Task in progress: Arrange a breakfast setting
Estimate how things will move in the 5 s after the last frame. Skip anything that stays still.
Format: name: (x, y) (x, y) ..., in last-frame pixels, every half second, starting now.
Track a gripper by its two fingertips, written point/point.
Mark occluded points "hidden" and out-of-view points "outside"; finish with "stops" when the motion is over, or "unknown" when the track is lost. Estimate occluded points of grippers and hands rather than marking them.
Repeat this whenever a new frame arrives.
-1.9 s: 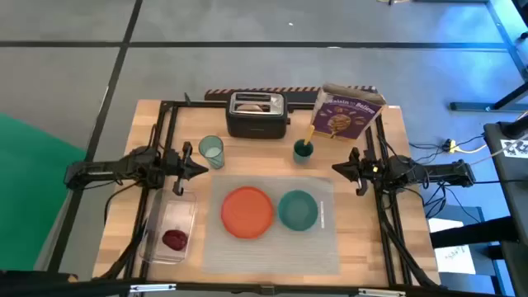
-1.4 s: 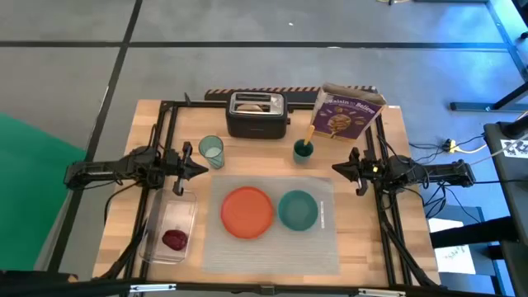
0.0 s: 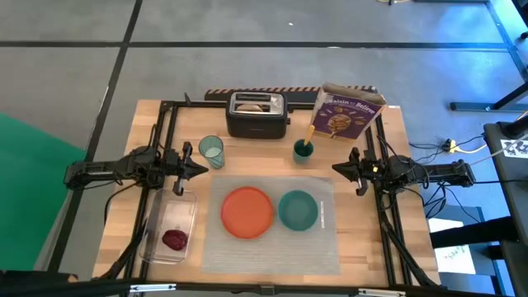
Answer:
robot's left gripper: (209, 171)/(209, 171) (209, 171)/(209, 171) (208, 165)/(208, 165) (177, 116)/(177, 116) (164, 105)/(164, 105) (186, 112)/(186, 112) (217, 110)/(221, 117) (226, 97)/(232, 108) (231, 108)/(237, 120) (229, 109)/(235, 120) (227, 108)/(233, 119)
robot's right gripper: (333, 167)/(333, 167) (335, 161)/(335, 161) (346, 141)/(346, 141) (358, 135)/(358, 135) (363, 133)/(361, 126) (348, 124)/(354, 114) (368, 102)/(380, 92) (362, 97)/(374, 87) (353, 86)/(362, 79) (351, 93)/(356, 87) (348, 94)/(349, 92)

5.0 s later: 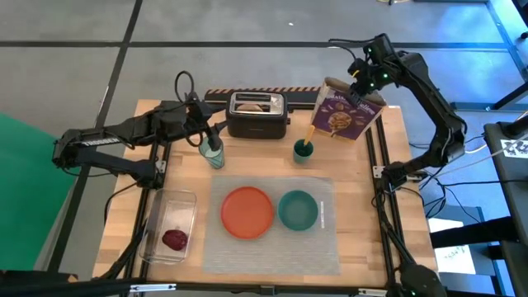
purple cereal box: (347, 110) (353, 103) (359, 97) (353, 99) (334, 105) (333, 105) (325, 105) (284, 125) (264, 150) (263, 163) (267, 174)
robot's left gripper: (227, 108)/(233, 119) (228, 105)/(235, 116) (256, 96)/(262, 116) (293, 94)/(295, 121) (299, 92)/(303, 118) (299, 105)/(300, 124) (287, 113)/(288, 121) (253, 117)/(252, 125) (229, 133)/(226, 140) (246, 147)/(241, 152) (258, 152)/(252, 154)
robot's right gripper: (348, 94)/(349, 92) (362, 86)/(362, 86) (373, 76)/(373, 76) (376, 76)/(376, 76) (348, 87)/(348, 87) (345, 86)/(345, 86) (347, 79)/(346, 73) (346, 60)/(351, 47) (356, 83)/(366, 76) (365, 99)/(375, 94) (380, 106)/(389, 102)

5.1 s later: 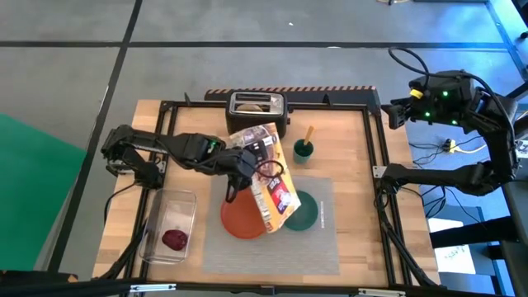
purple cereal box: (267, 176) (272, 175) (274, 173) (274, 173) (273, 175) (272, 177) (270, 175) (279, 168) (286, 153) (288, 114) (287, 50)
robot's left gripper: (260, 154)/(254, 156) (268, 156)/(262, 157) (269, 154)/(263, 154) (272, 158)/(266, 158) (269, 159)/(263, 160) (262, 156)/(257, 159) (253, 158)/(248, 163) (255, 149)/(251, 154) (255, 139)/(252, 146) (260, 112)/(258, 119) (263, 62)/(262, 69)
robot's right gripper: (380, 106)/(389, 103) (376, 106)/(385, 102) (376, 106)/(385, 102) (376, 106)/(385, 102) (376, 107)/(385, 102) (375, 106)/(384, 101) (373, 106)/(381, 101) (367, 104)/(374, 99) (363, 93)/(364, 86) (369, 86)/(368, 76) (365, 77)/(363, 64)

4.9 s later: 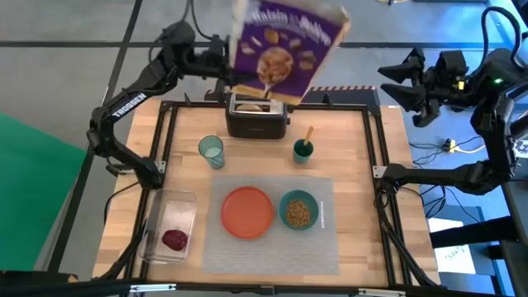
purple cereal box: (285, 50) (296, 54) (307, 57) (322, 60) (341, 83) (347, 104) (347, 109) stops
robot's left gripper: (259, 67)/(258, 75) (276, 68)/(275, 74) (275, 77)/(274, 84) (269, 72)/(269, 83) (256, 62)/(258, 77) (260, 74)/(261, 90) (261, 87)/(262, 103) (260, 90)/(262, 106) (255, 88)/(257, 103) (254, 98)/(255, 108) (251, 101)/(251, 108)
robot's right gripper: (375, 82)/(373, 69) (326, 69)/(325, 50) (319, 63)/(319, 57) (331, 60)/(331, 60) (356, 82)/(356, 82) (356, 110)/(356, 110) (352, 115)/(353, 114) (350, 115)/(358, 111) (370, 95)/(379, 89) (377, 91)/(385, 84) (372, 96)/(379, 89)

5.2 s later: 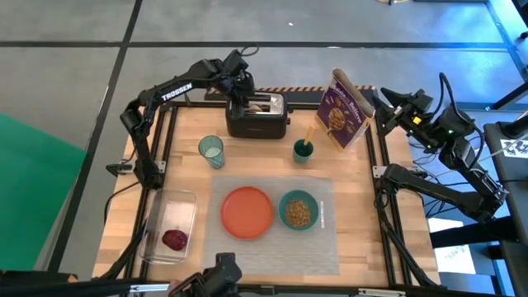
bagel half: (249, 111) (249, 111) (246, 112) (249, 175) (249, 194) (248, 202) stops
robot's left gripper: (249, 104)/(249, 108) (248, 106)/(248, 107) (242, 104)/(242, 105) (252, 173)/(251, 173) (252, 188)/(252, 189) (251, 181)/(249, 185) (218, 181)/(217, 188) (177, 202)/(175, 216) (177, 220)/(173, 237) (179, 225)/(174, 243) (181, 229)/(175, 247)
robot's right gripper: (372, 96)/(379, 89) (372, 96)/(379, 89) (372, 96)/(379, 90) (366, 89)/(372, 82) (362, 93)/(368, 86) (362, 93)/(368, 86) (363, 92)/(368, 85) (360, 95)/(366, 87) (357, 95)/(363, 88) (353, 95)/(358, 88) (346, 94)/(352, 87)

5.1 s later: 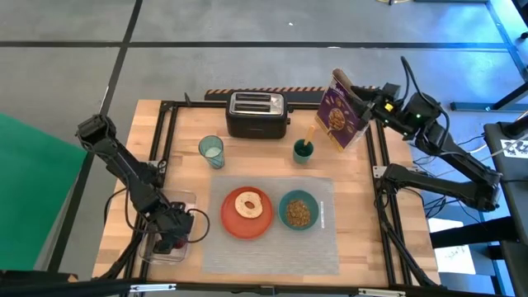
dark red apple: (175, 239) (172, 239) (193, 207) (233, 156) (263, 144) (271, 143) (270, 143) (270, 147) (269, 150) stops
robot's left gripper: (181, 228)/(175, 246) (177, 230)/(173, 245) (180, 211)/(177, 228) (234, 143)/(237, 163) (268, 139)/(269, 158) (270, 133)/(271, 152) (270, 133)/(271, 151) (267, 133)/(268, 157) (276, 137)/(276, 162) (274, 142)/(274, 163) (271, 143)/(272, 161)
robot's right gripper: (345, 94)/(351, 87) (345, 93)/(351, 86) (346, 92)/(348, 84) (312, 122)/(309, 112) (282, 139)/(280, 127) (278, 144)/(276, 134) (272, 143)/(272, 140) (272, 143)/(272, 143) (269, 145)/(269, 145) (268, 147)/(268, 147) (270, 143)/(270, 136)

